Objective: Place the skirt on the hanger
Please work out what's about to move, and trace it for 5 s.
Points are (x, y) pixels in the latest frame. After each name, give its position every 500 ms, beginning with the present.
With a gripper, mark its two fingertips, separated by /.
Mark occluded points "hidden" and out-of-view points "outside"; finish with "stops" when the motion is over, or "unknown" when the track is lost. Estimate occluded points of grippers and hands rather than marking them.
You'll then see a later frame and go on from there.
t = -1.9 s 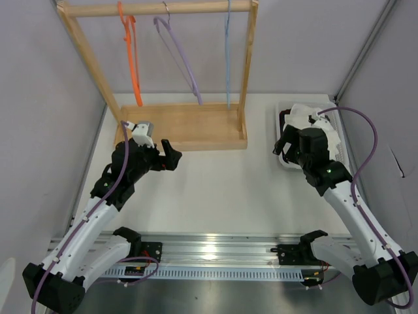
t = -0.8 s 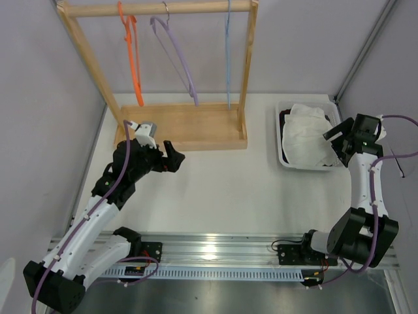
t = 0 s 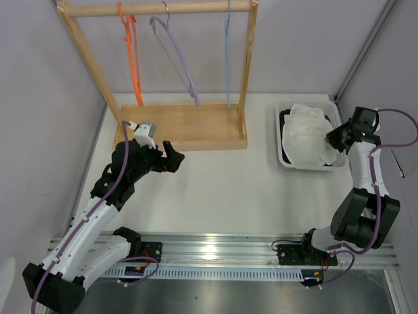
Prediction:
white skirt: (308, 136) (300, 138) (298, 140) (299, 140) (299, 140) (299, 140) (299, 140) (299, 140) (298, 141) (279, 142) (245, 150)
robot's left gripper: (163, 153)/(183, 155) (163, 153)/(183, 155) (164, 153)/(184, 156) (199, 155)/(217, 157) (244, 141)/(260, 145) (253, 142)/(267, 144) (259, 146)/(270, 148) (261, 147)/(268, 148) (263, 148)/(263, 148) (245, 130)/(245, 130) (197, 120)/(197, 120)
robot's right gripper: (327, 138)/(327, 138) (284, 116)/(284, 116) (261, 161)/(261, 161) (263, 150)/(275, 152) (301, 133)/(314, 139) (323, 130)/(335, 138) (325, 132)/(337, 140) (320, 134)/(331, 141) (323, 137)/(323, 137) (311, 119)/(311, 119) (290, 115)/(290, 115)

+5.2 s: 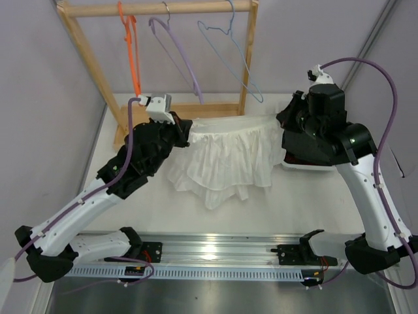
white skirt: (226, 157) (221, 145) (215, 168) (215, 178) stops
robot's left gripper: (190, 120)/(190, 120) (178, 119)/(178, 119) (178, 172)/(178, 172) (179, 183)/(186, 183) (178, 162)/(189, 163) (179, 150)/(191, 151) (180, 151)/(192, 153) (153, 110)/(170, 112) (125, 46)/(149, 39) (127, 55)/(148, 50) (108, 37)/(132, 32)
robot's right gripper: (280, 115)/(280, 115) (259, 120)/(259, 120) (253, 167)/(253, 167) (248, 189)/(248, 189) (249, 188)/(249, 188) (241, 177)/(258, 179) (261, 97)/(279, 100) (263, 83)/(280, 87) (274, 83)/(291, 87) (276, 88)/(292, 92) (276, 89)/(292, 93)

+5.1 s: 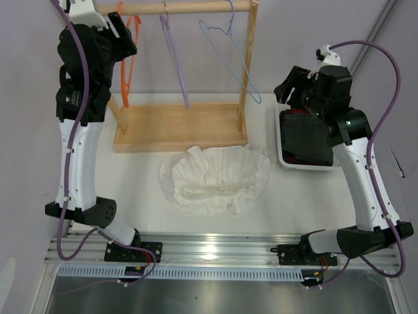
orange hanger: (127, 55) (131, 53) (130, 51) (127, 49) (125, 60) (124, 71) (131, 130) (142, 162) (165, 185) (188, 196) (187, 195)
purple hanger: (175, 58) (172, 58) (170, 59) (168, 59) (168, 58) (169, 56) (167, 54) (168, 55) (168, 56) stops
robot's left gripper: (104, 36)/(128, 30) (128, 47)/(147, 44) (132, 47)/(134, 46) (131, 40)/(133, 40) (130, 46)/(132, 46) (130, 68)/(132, 68) (138, 128)/(139, 128) (150, 159)/(151, 159) (169, 185)/(170, 186) (192, 202)/(192, 203) (190, 197)/(191, 198)
robot's right gripper: (276, 89)/(292, 93) (276, 90)/(292, 93) (277, 90)/(291, 93) (277, 90)/(289, 93) (278, 90)/(290, 92) (277, 92)/(288, 94) (273, 103)/(283, 105) (262, 132)/(272, 133) (260, 167)/(270, 168) (249, 183)/(259, 184) (245, 188)/(254, 189)

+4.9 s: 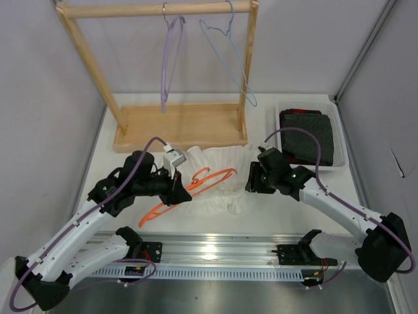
white skirt: (215, 179) (215, 179) (215, 179) (215, 179) (215, 179) (215, 179) (216, 180) (217, 181) (220, 183) (223, 183) (225, 183)
orange hanger: (188, 194) (185, 199) (185, 201) (186, 202) (189, 202) (193, 200) (202, 196) (214, 191) (225, 187) (233, 185) (234, 186)
robot's left gripper: (191, 197)/(191, 198) (187, 203)/(188, 204) (186, 207)/(187, 208) (190, 205)/(191, 206) (194, 204)/(194, 205) (198, 202)/(199, 203) (205, 199)/(206, 200) (216, 194)/(217, 194) (227, 190)/(228, 191) (231, 189)/(232, 190) (231, 190)/(232, 190)
robot's right gripper: (246, 188)/(255, 189) (245, 188)/(252, 189) (245, 189)/(251, 189) (245, 189)/(252, 189) (245, 187)/(252, 188) (247, 190)/(248, 190) (247, 180)/(247, 180) (245, 179)/(245, 179) (244, 181)/(244, 181) (239, 179)/(245, 178) (235, 174)/(242, 173)

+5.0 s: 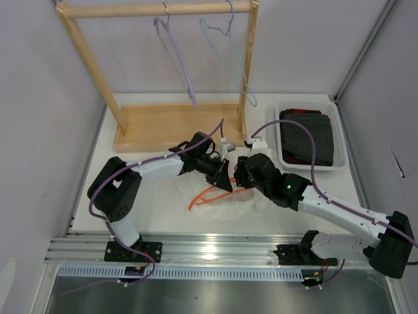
white skirt: (225, 183) (227, 183) (229, 183) (230, 183) (232, 183) (234, 183) (235, 183) stops
orange hanger: (234, 186) (234, 186) (235, 185) (236, 184) (239, 183) (242, 184) (242, 188) (242, 188) (242, 188) (243, 187) (246, 184)
robot's left gripper: (231, 190)/(232, 190) (231, 190)/(231, 190) (231, 190)/(231, 191) (231, 189)/(232, 190) (216, 187)/(222, 190) (211, 191)/(217, 195) (211, 188)/(217, 192) (207, 186)/(213, 189) (210, 194)/(217, 198) (209, 199)/(213, 202) (213, 201)/(213, 201)
robot's right gripper: (235, 174)/(242, 173) (235, 171)/(239, 170) (236, 172)/(241, 171) (238, 170)/(238, 170) (243, 168)/(243, 168) (245, 172)/(245, 172) (244, 174)/(244, 174) (245, 174)/(245, 174) (245, 174)/(245, 174) (246, 173)/(246, 173) (250, 171)/(250, 171)

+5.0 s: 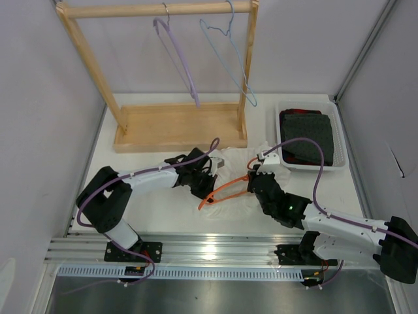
white skirt: (238, 181) (239, 180) (240, 180) (240, 178) (241, 177) (240, 177) (236, 180) (231, 183) (227, 189) (221, 193) (217, 194)
orange hanger: (246, 184) (248, 181) (251, 178) (252, 175) (253, 173) (252, 174) (246, 177) (233, 177) (230, 179) (227, 177) (225, 176)
robot's left gripper: (212, 202)/(212, 202) (208, 199)/(208, 199) (205, 200)/(205, 200) (205, 197)/(205, 197) (201, 194)/(201, 194) (202, 188)/(202, 188) (205, 178)/(205, 178) (215, 170)/(215, 170) (216, 175)/(220, 178) (217, 164)/(223, 170) (217, 156)/(223, 165)
robot's right gripper: (251, 171)/(251, 171) (255, 168)/(255, 168) (257, 166)/(257, 166) (260, 163)/(260, 163) (261, 161)/(261, 161) (262, 160)/(262, 160) (258, 165)/(258, 165) (245, 161)/(245, 161) (239, 160)/(239, 160) (237, 158)/(237, 158) (236, 156)/(236, 156)

